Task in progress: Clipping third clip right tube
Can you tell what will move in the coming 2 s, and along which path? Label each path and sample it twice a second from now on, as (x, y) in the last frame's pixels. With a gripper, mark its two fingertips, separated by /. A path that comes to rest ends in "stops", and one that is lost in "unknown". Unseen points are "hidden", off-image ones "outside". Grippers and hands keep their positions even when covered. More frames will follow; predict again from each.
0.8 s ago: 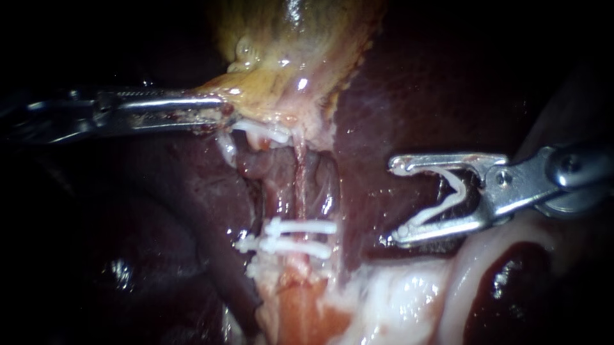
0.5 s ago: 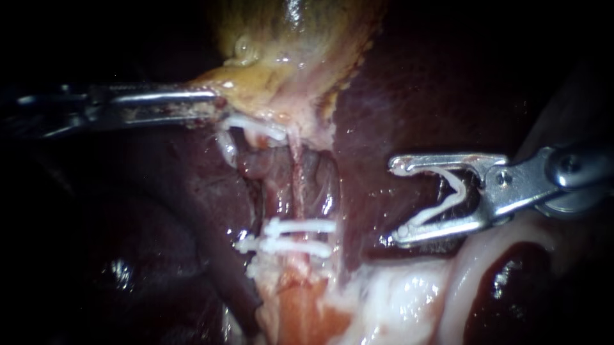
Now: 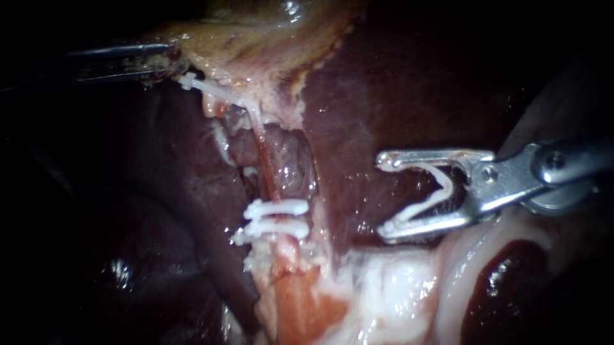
white surgical clip: (422, 192) (343, 157) (276, 166) (249, 163) (248, 157)
right gripper: (377, 160)/(380, 233) (311, 130)/(295, 189) (244, 140)/(233, 195) (213, 139)/(201, 190) (203, 152)/(201, 172)

